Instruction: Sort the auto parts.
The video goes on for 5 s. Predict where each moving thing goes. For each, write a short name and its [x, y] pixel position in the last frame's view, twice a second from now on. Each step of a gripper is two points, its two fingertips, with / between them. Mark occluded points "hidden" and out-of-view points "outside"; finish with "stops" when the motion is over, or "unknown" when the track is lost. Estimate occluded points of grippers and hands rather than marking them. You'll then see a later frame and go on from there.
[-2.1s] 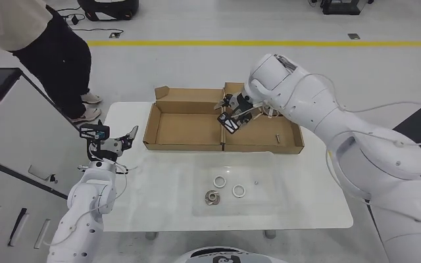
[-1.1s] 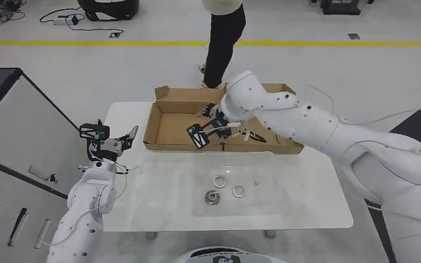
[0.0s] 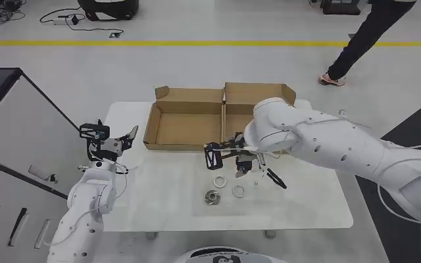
robot's right gripper: [239, 179]/[231, 138] [239, 178]/[235, 138] [251, 184]/[251, 145] [255, 192]/[255, 155] [253, 199]/[254, 162] [256, 197]/[259, 166] [256, 194]/[258, 171] [255, 190]/[257, 173] [255, 189]/[258, 174] stops

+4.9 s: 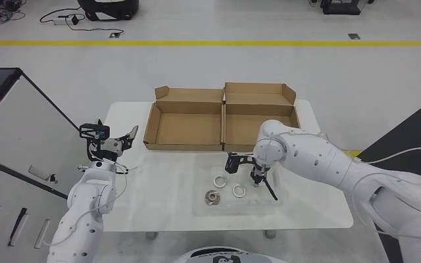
robot's right gripper: [256, 187]/[258, 177] [256, 186]/[258, 177] [256, 185]/[257, 177] [256, 180]/[256, 180] [255, 181]/[255, 181] [253, 185]/[255, 178] [254, 183]/[255, 179] [255, 181]/[255, 181] [251, 178]/[251, 177] [240, 164]/[240, 164] [233, 161]/[233, 161]

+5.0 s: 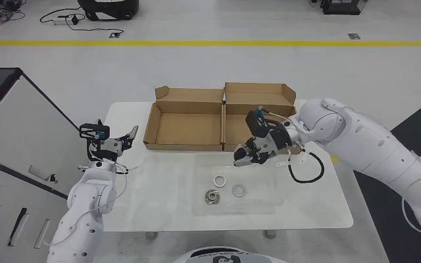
small silver bolt: [235, 162] [246, 154] [257, 145] [263, 140] [264, 141] [263, 145] [262, 149] [278, 150] [320, 148] [278, 160] [308, 159]
robot's right gripper: [233, 161]/[233, 161] [233, 159]/[233, 158] [247, 139]/[247, 139] [259, 137]/[258, 136] [259, 137]/[258, 136] [265, 140]/[265, 140] [294, 144]/[293, 143] [253, 152]/[253, 152] [317, 144]/[315, 143] [270, 157]/[269, 156] [298, 156]/[296, 156]

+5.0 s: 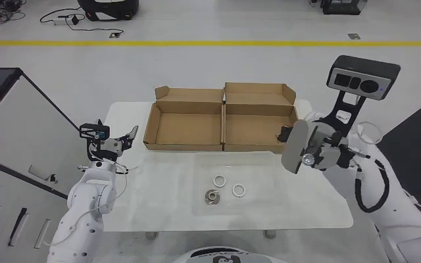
small silver bolt: [308, 159] [318, 157] [305, 143] [291, 129] [276, 116] [256, 107] hidden hidden hidden hidden hidden
robot's right gripper: [298, 156]/[296, 156] [307, 154]/[306, 153] [307, 154]/[306, 153] [304, 149]/[303, 149] [273, 114]/[272, 114] [255, 105]/[255, 105] [248, 91]/[248, 91] [255, 103]/[256, 103] [262, 111]/[262, 110] [269, 120]/[270, 120] [266, 132]/[266, 132]

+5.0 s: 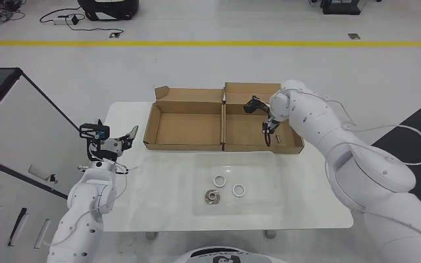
robot's left gripper: [97, 122]/[139, 128] [97, 122]/[139, 128] [97, 122]/[139, 128] [97, 122]/[139, 128] [97, 122]/[139, 128] [97, 122]/[139, 128] [97, 122]/[139, 128] [97, 122]/[139, 128] [97, 122]/[139, 128] [102, 108]/[145, 122] [146, 93]/[176, 130]
robot's right gripper: [266, 132]/[266, 132] [264, 137]/[264, 137] [265, 139]/[266, 138] [256, 139]/[271, 127] [237, 124]/[257, 108] [232, 120]/[245, 106] [271, 125]/[267, 114] [316, 125]/[296, 117] [322, 129]/[298, 121] stops

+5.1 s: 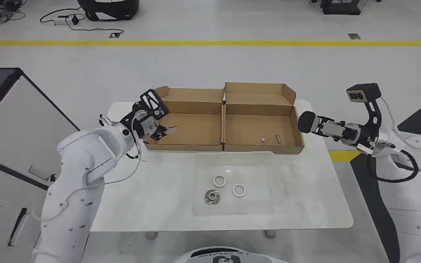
robot's left gripper: [151, 92]/[178, 131] [172, 92]/[188, 133] [202, 99]/[208, 141] [216, 120]/[218, 162] [225, 136]/[224, 177] [231, 143]/[231, 183] [235, 154]/[235, 193] [237, 157]/[238, 196] [238, 158]/[239, 196] [243, 161]/[244, 198] [240, 160]/[240, 195]

